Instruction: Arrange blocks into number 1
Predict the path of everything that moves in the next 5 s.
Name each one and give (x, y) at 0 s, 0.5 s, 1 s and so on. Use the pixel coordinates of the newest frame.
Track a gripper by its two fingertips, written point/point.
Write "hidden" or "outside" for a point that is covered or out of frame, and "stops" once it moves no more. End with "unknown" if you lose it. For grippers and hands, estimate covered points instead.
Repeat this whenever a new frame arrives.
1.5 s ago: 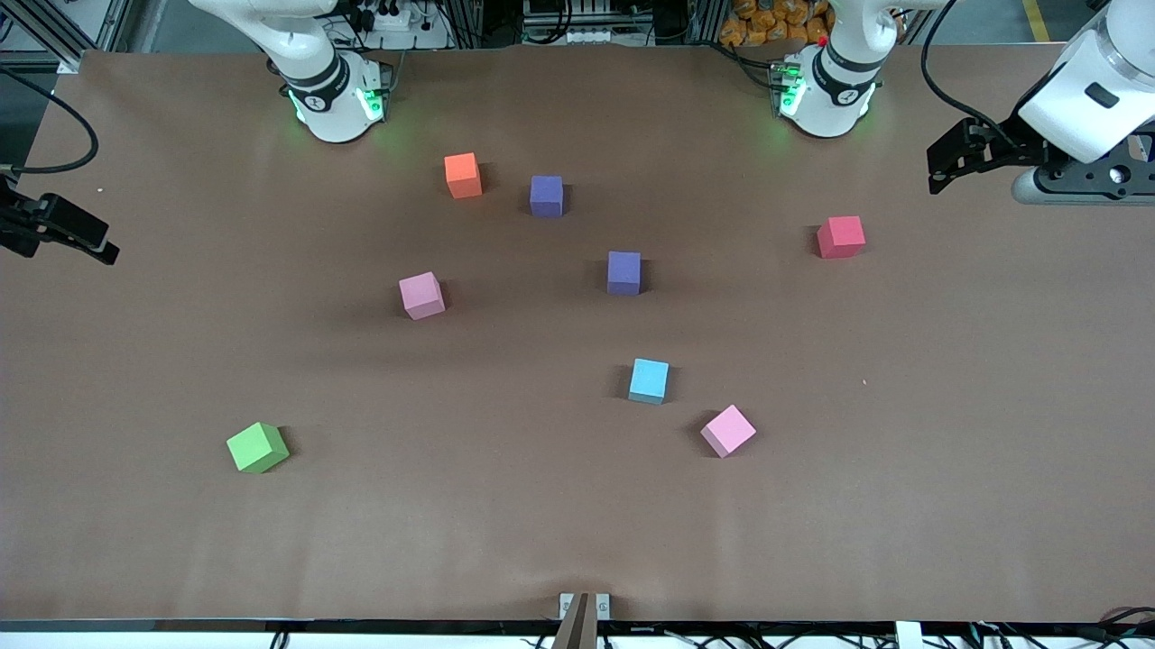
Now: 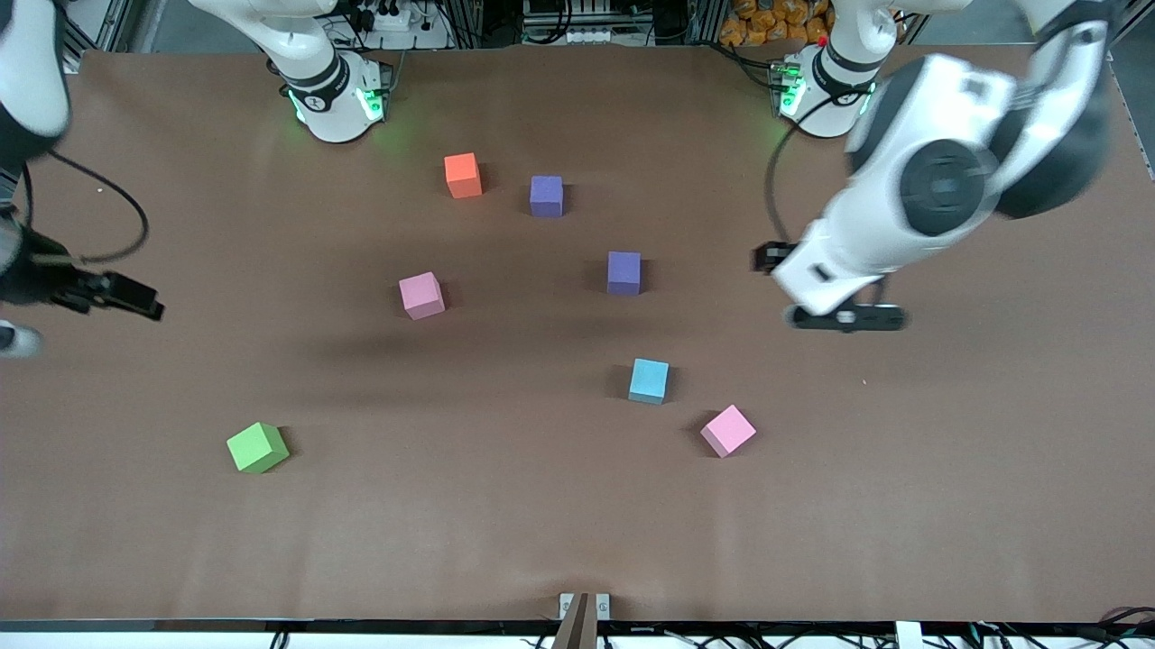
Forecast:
robot's left gripper: (768, 270)/(832, 271) (637, 269)/(694, 268) (610, 263)/(661, 261) (601, 276)/(651, 273) (605, 275)/(653, 272) (590, 264)/(635, 260) (588, 263)/(634, 260) (592, 264)/(638, 261) (595, 263)/(641, 261) (567, 245)/(613, 241) (527, 193)/(571, 192)
robot's right gripper: (94, 308)/(160, 315) (141, 367)/(202, 359) (199, 405)/(252, 393) (209, 429)/(260, 416) (216, 443)/(267, 431) (218, 450)/(268, 435) (221, 454)/(271, 440) (225, 453)/(274, 439) (229, 454)/(277, 441) (242, 453)/(272, 445) (226, 453)/(258, 447)

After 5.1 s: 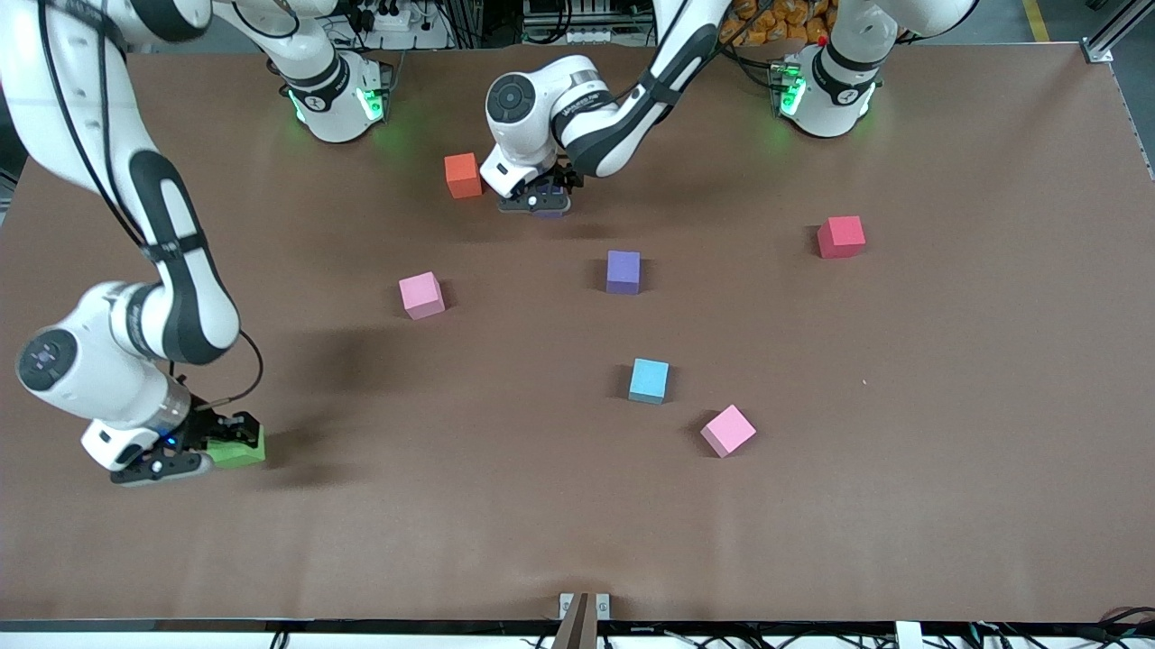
green cube: (236, 443) (257, 403) (277, 363) (299, 329) (326, 319) (354, 308) (365, 313) (376, 317) (400, 323) (466, 334) (501, 333)
purple cube: (547, 195) (545, 207) (543, 219) (541, 233) (538, 249) (536, 265) stops
robot's left gripper: (523, 190)/(567, 189) (527, 192)/(567, 191) (530, 198)/(556, 198) (523, 231)/(549, 230) (522, 243)/(548, 244) (520, 263)/(546, 264) (515, 267)/(551, 268) (505, 268)/(551, 268) (563, 276)/(613, 270) (597, 266)/(645, 261) (604, 266)/(650, 262)
robot's right gripper: (220, 448)/(253, 443) (220, 403)/(252, 399) (252, 367)/(283, 368) (290, 328)/(320, 332) (325, 311)/(355, 316) (340, 308)/(369, 313) (346, 308)/(375, 312) (352, 314)/(382, 318) (388, 322)/(418, 325) (457, 338)/(488, 339) (485, 338)/(515, 339)

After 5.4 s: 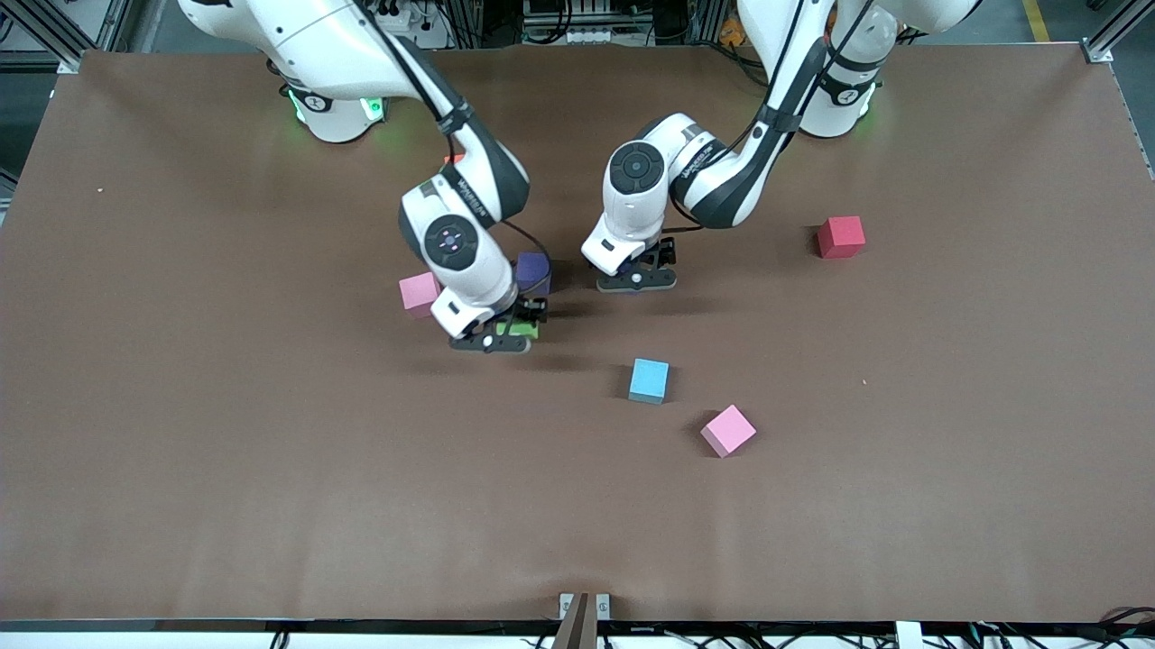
green cube: (520, 319) (529, 304) stops
robot's left gripper: (607, 271)/(653, 268) (602, 276)/(648, 273) (602, 278)/(646, 276) (609, 280)/(637, 278) (599, 273)/(626, 272) (565, 231)/(592, 231) (529, 212)/(555, 213) (513, 222)/(539, 222) (519, 232)/(545, 231) (524, 241)/(550, 239) (514, 240)/(553, 239)
robot's right gripper: (502, 323)/(532, 324) (514, 302)/(543, 303) (512, 299)/(541, 300) (505, 297)/(548, 299) (460, 313)/(507, 314) (393, 319)/(439, 305) (389, 311)/(432, 291) (390, 304)/(432, 286) (404, 299)/(445, 282) (407, 303)/(445, 288) (407, 309)/(436, 299)

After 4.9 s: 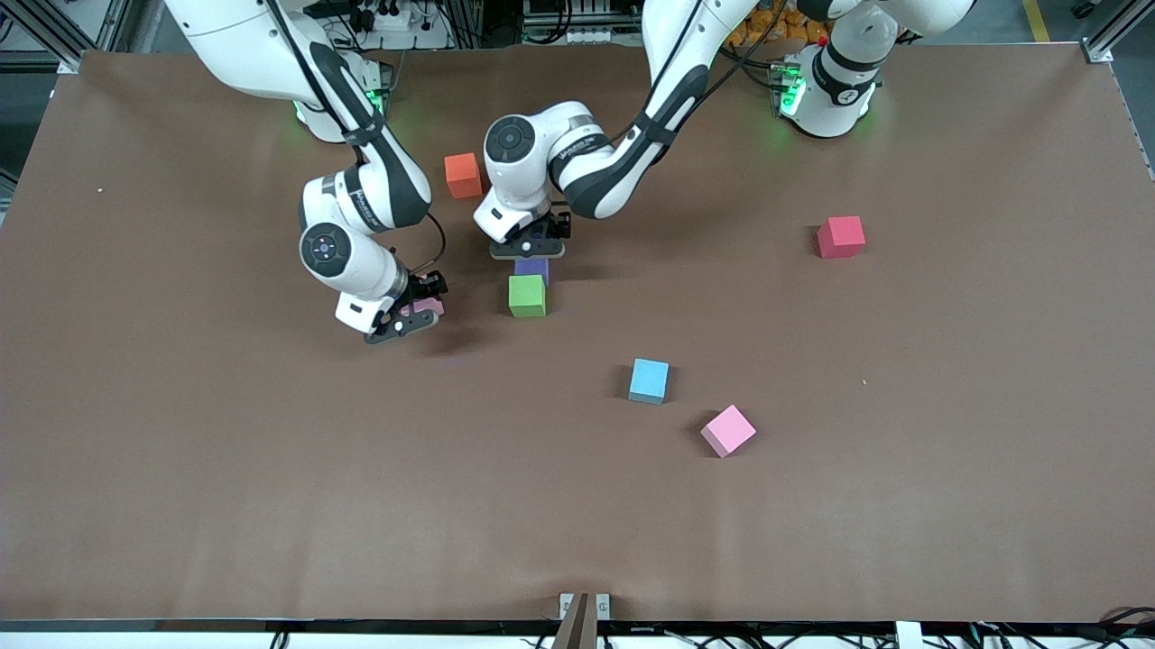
pink cube: (421, 301) (422, 320) (442, 336) (485, 344) (513, 341) (526, 329) stops
robot's left gripper: (519, 243)/(552, 241) (514, 230)/(558, 228) (527, 234)/(576, 227) (652, 345)/(703, 328) (680, 375)/(729, 358) (735, 406)/(779, 380) (717, 433)/(749, 397) (726, 445)/(758, 408) (719, 453)/(750, 417) (710, 448)/(742, 414) (712, 444)/(737, 420)
robot's right gripper: (408, 306)/(436, 296) (410, 323)/(439, 316) (428, 340)/(458, 334) (476, 351)/(507, 348) (498, 345)/(529, 341) (516, 327)/(547, 323) (513, 326)/(543, 322) (501, 327)/(547, 322) (425, 320)/(476, 318) (330, 313)/(385, 308) (268, 313)/(324, 311)

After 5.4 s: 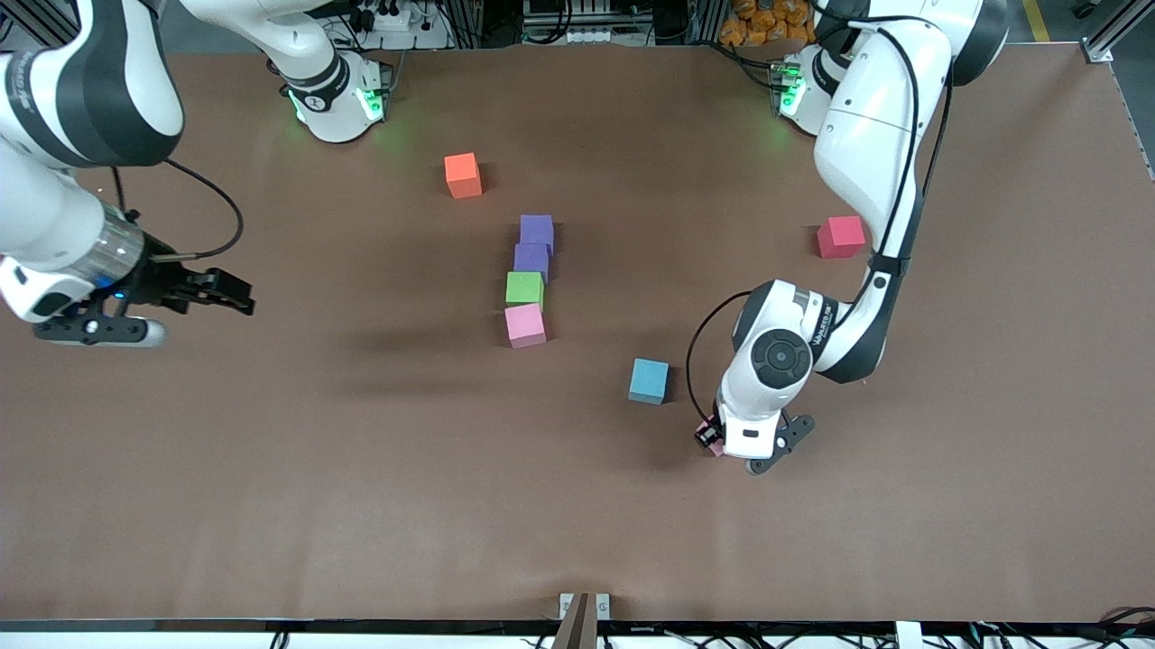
pink cube: (724, 431) hidden hidden (536, 180) (538, 171) (546, 178) (543, 187) (540, 196) stops
robot's left gripper: (709, 440)/(732, 419) (673, 374)/(702, 356) (553, 241)/(581, 228) (514, 171)/(542, 162) (525, 167)/(553, 163) (530, 174)/(558, 173) (530, 195)/(557, 194) (522, 201)/(550, 201) (525, 207)/(552, 206) (519, 206)/(562, 205) (518, 195)/(564, 190)
robot's right gripper: (188, 308)/(249, 309) (148, 304)/(213, 305) (111, 273)/(180, 276) (69, 246)/(143, 250) stops

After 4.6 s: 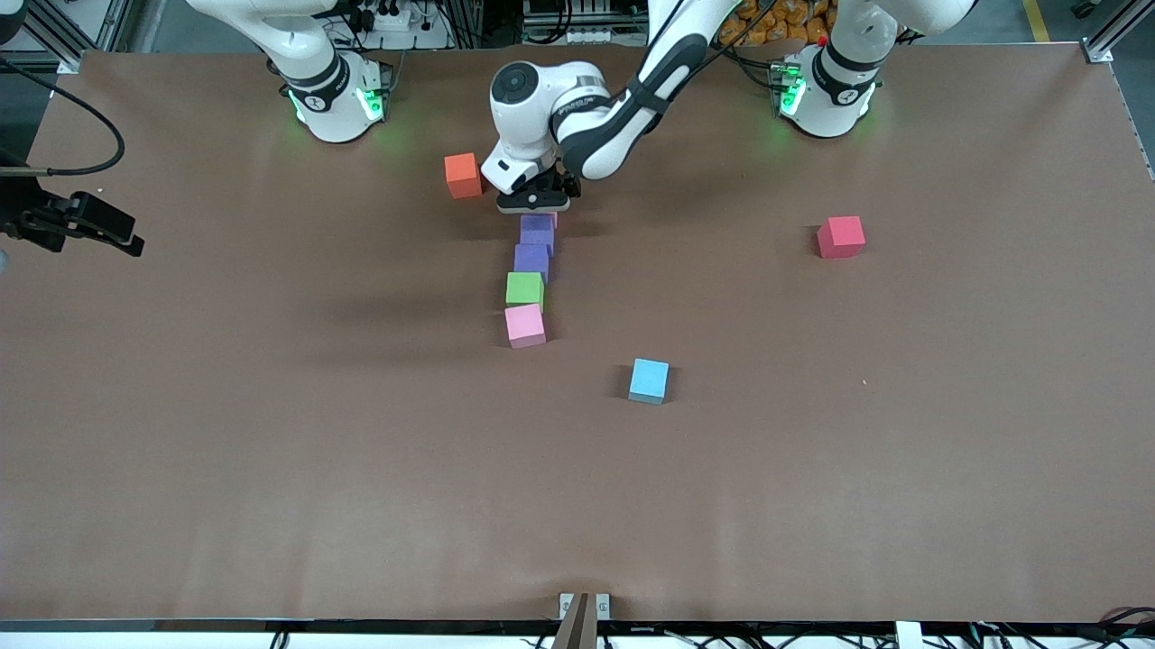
robot's left gripper: (521, 205)/(564, 203) (519, 197)/(567, 191) (590, 280)/(641, 259) (710, 354)/(761, 326) (809, 352)/(867, 327) (849, 310)/(912, 298) (882, 276)/(948, 270) (918, 274)/(990, 269) (949, 227)/(1029, 228) stops

